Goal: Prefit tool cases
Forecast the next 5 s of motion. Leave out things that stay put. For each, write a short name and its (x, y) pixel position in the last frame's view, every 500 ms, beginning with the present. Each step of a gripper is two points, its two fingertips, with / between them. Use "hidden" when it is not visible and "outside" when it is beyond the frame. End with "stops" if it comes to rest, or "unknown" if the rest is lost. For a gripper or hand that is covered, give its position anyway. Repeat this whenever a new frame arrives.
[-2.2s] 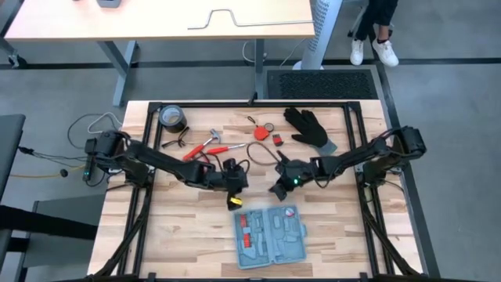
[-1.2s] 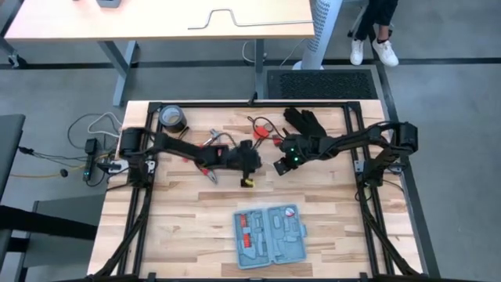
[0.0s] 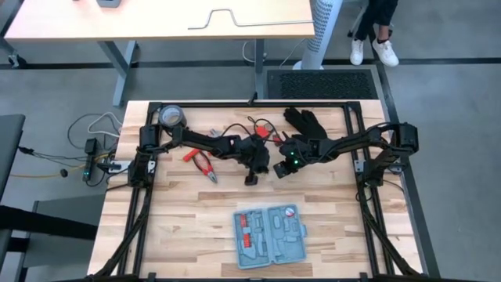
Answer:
blue tool case: (269, 236) (269, 236) (269, 236) (269, 236) (269, 236) (269, 236) (269, 236) (269, 236) (266, 233) (261, 215) (262, 199)
red bit holder: (247, 240) (247, 240) (247, 240) (247, 240) (247, 240) (247, 240) (247, 240) (246, 240) (245, 239) (250, 231) (258, 217)
clear tester screwdriver: (267, 166) (267, 165) hidden hidden (253, 159) (241, 151) (239, 153) hidden (239, 153) stops
left gripper: (267, 169)/(261, 165) (271, 177)/(264, 168) (270, 169)/(264, 167) (263, 167)/(261, 167) (253, 159)/(251, 159) (245, 149)/(240, 151) (243, 151)/(235, 154) (241, 162)/(233, 164) (245, 193)/(238, 194) (236, 206)/(232, 207) (234, 204)/(231, 207)
right gripper: (274, 164)/(275, 167) (274, 163)/(275, 165) (273, 162)/(273, 165) (272, 158)/(276, 165) (275, 163)/(279, 169) (280, 182)/(284, 188) (286, 201)/(291, 207) (289, 220)/(293, 225) (282, 224)/(285, 228) (271, 195)/(274, 199) (267, 177)/(271, 181)

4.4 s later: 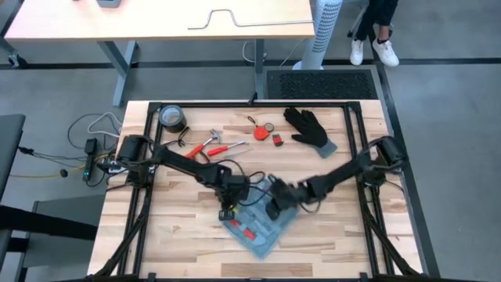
blue tool case: (261, 218) (262, 203) (262, 190) (262, 190) (259, 191) stops
red hex key set: (234, 222) (239, 214) (243, 208) (243, 208) (242, 212) stops
red bit holder: (249, 233) (256, 220) (262, 209) stops
left gripper: (236, 206)/(233, 208) (235, 205)/(231, 207) (234, 202)/(231, 205) (234, 195)/(231, 198) (235, 200)/(232, 202) (234, 201)/(231, 204) (235, 208)/(232, 210) (236, 209)/(233, 211) (236, 208)/(233, 210) (237, 207)/(234, 210) (241, 206)/(238, 209)
right gripper: (272, 199)/(275, 203) (268, 180)/(272, 185) (272, 172)/(276, 178) (281, 194)/(285, 199) (277, 193)/(280, 198) (276, 194)/(279, 199) (269, 201)/(271, 205) (264, 203)/(266, 208) (261, 203)/(263, 210) stops

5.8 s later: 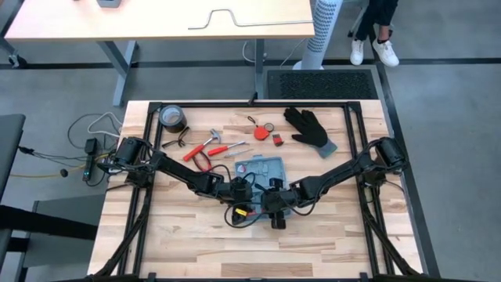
right gripper: (262, 204)/(264, 211) (263, 205)/(264, 211) (263, 205)/(265, 211) (264, 204)/(266, 209) (265, 204)/(267, 208) (265, 204)/(266, 208) (264, 204)/(266, 208) (264, 204)/(265, 208) (265, 201)/(267, 206) (266, 200)/(268, 204) (274, 195)/(277, 201)

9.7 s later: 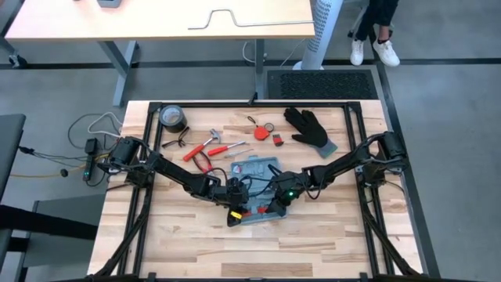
blue tool case: (258, 190) (257, 190) (255, 191) (253, 193) (251, 195) (246, 204) (241, 212) (239, 215) (238, 215) (235, 214) (233, 211)
red hex key set: (246, 214) (246, 214) (243, 216) (240, 218) (237, 220) (233, 229) (228, 238) (226, 242) (226, 242) (224, 241) (221, 237)
red bit holder: (262, 209) (261, 208) (260, 206) (259, 204) (258, 202) (259, 186) (260, 170) (261, 163) (261, 162) (264, 168) (266, 172)
left gripper: (243, 207)/(240, 209) (243, 207)/(240, 209) (242, 208)/(239, 211) (241, 210)/(238, 212) (240, 211)/(236, 214) (236, 219)/(233, 221) (232, 227)/(229, 229) (231, 230)/(228, 232) (231, 229)/(227, 232) (229, 229)/(226, 231) (226, 227)/(223, 229)
right gripper: (264, 208)/(265, 211) (262, 206)/(264, 209) (261, 204)/(263, 207) (261, 202)/(262, 205) (260, 200)/(261, 203) (261, 184)/(262, 188) (262, 169)/(262, 172) (262, 162)/(262, 165) (263, 163)/(263, 167) (269, 176)/(270, 182) (272, 185)/(274, 192)

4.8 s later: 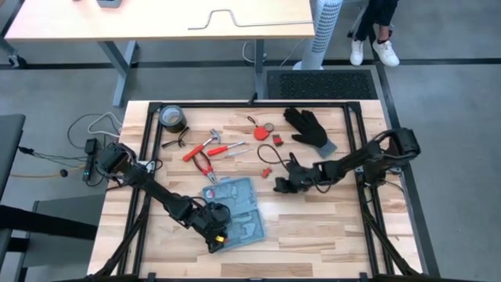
blue tool case: (233, 214) (232, 206) (231, 198) (230, 193) (230, 193) (230, 193) (230, 193) (229, 194) (226, 196) stops
red hex key set: (222, 240) (219, 231) (215, 222) (213, 216) (213, 216) (213, 216) (213, 216) (212, 217) (211, 219) stops
red-handled pliers: (205, 167) (204, 162) (204, 157) stops
red-handled hammer: (202, 146) (199, 143) (196, 140) stops
left gripper: (228, 229)/(225, 231) (224, 223)/(220, 226) (219, 218)/(216, 220) (222, 206)/(218, 209) (236, 186)/(231, 187) (250, 165)/(245, 166) (255, 162)/(249, 163) (257, 167)/(252, 169) (258, 170)/(254, 172) stops
right gripper: (273, 184)/(275, 191) (271, 186)/(274, 193) (270, 188)/(272, 194) (269, 187)/(272, 193) (270, 182)/(272, 190) (271, 178)/(272, 186) (269, 173)/(270, 181) (266, 170)/(267, 178) (264, 170)/(264, 176) stops

